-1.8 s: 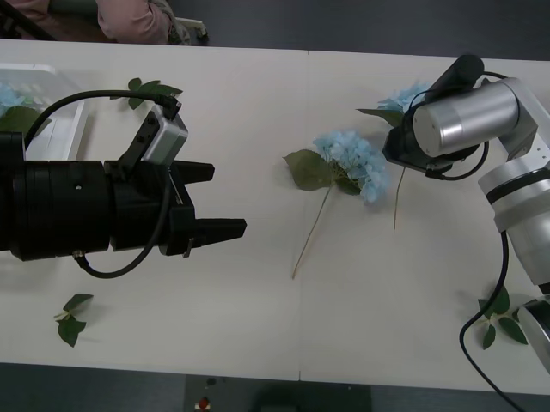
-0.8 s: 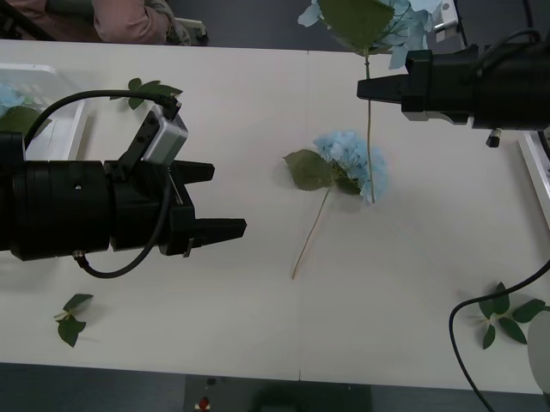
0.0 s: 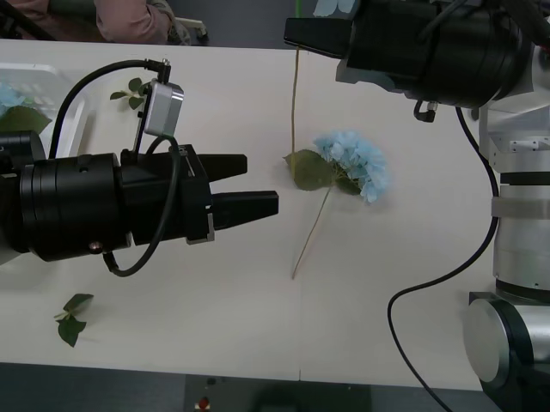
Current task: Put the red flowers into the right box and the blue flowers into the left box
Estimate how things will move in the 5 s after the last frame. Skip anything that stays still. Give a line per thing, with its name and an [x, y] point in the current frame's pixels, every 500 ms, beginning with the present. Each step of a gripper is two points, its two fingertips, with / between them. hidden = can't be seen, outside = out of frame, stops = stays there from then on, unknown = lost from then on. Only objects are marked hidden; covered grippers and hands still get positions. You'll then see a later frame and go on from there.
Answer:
blue hydrangea flower: [309, 10] [302, 10] [302, 10] [301, 10] [203, 13] hidden hidden [38, 121] [41, 129] stops
robot's left gripper: [272, 199]/[246, 165] [306, 144]/[278, 125] [301, 127]/[297, 124] [297, 125]/[297, 125] [132, 107]/[132, 107] outside outside outside outside [43, 111]/[11, 114] [198, 171]/[160, 151]
robot's right gripper: [284, 25]/[284, 25] [277, 28]/[277, 28] [277, 28]/[277, 28] [276, 21]/[278, 33] [274, 13]/[279, 39] [289, 36]/[299, 56] [329, 106]/[363, 132] [338, 161]/[381, 183] [328, 193]/[372, 209] [312, 203]/[354, 218] [315, 216]/[339, 222]

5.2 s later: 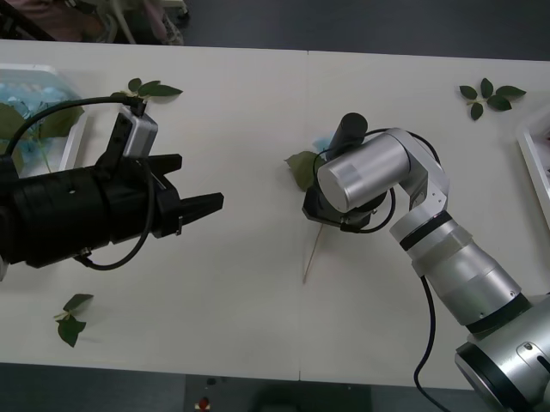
blue hydrangea flower: [336, 180] [339, 164] [323, 82] [280, 23] [262, 13] [262, 11] [259, 10] [211, 17] [144, 27] hidden hidden
robot's left gripper: [217, 197]/[181, 163] [217, 199]/[186, 159] [218, 200]/[187, 160] [221, 199]/[192, 161] [237, 144]/[213, 122] [261, 114]/[243, 102] [259, 107]/[259, 107] [236, 106]/[236, 106] [51, 122]/[51, 122] outside outside
robot's right gripper: [322, 216]/[330, 218] [330, 198]/[330, 198] [325, 133]/[325, 133] [270, 48]/[271, 48] [247, 27]/[247, 27] [247, 26]/[247, 26] [246, 24]/[248, 26] [235, 15]/[256, 32] [234, 15]/[256, 33] [261, 44]/[284, 50] [392, 120]/[407, 97]

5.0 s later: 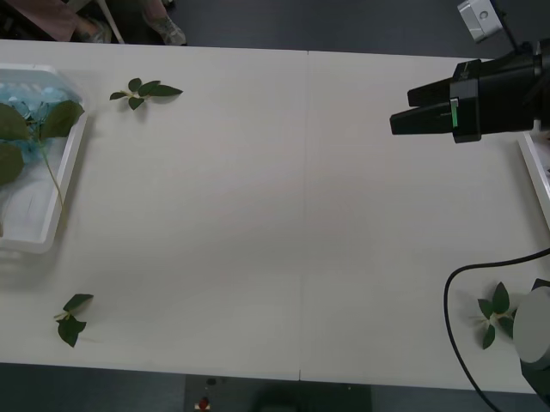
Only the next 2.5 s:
robot's left gripper: outside outside outside [137, 148]/[103, 124] [195, 168]/[168, 124] [233, 217]/[211, 168]
robot's right gripper: [392, 120]/[407, 97] [442, 166]/[455, 122] [446, 184]/[451, 131] stops

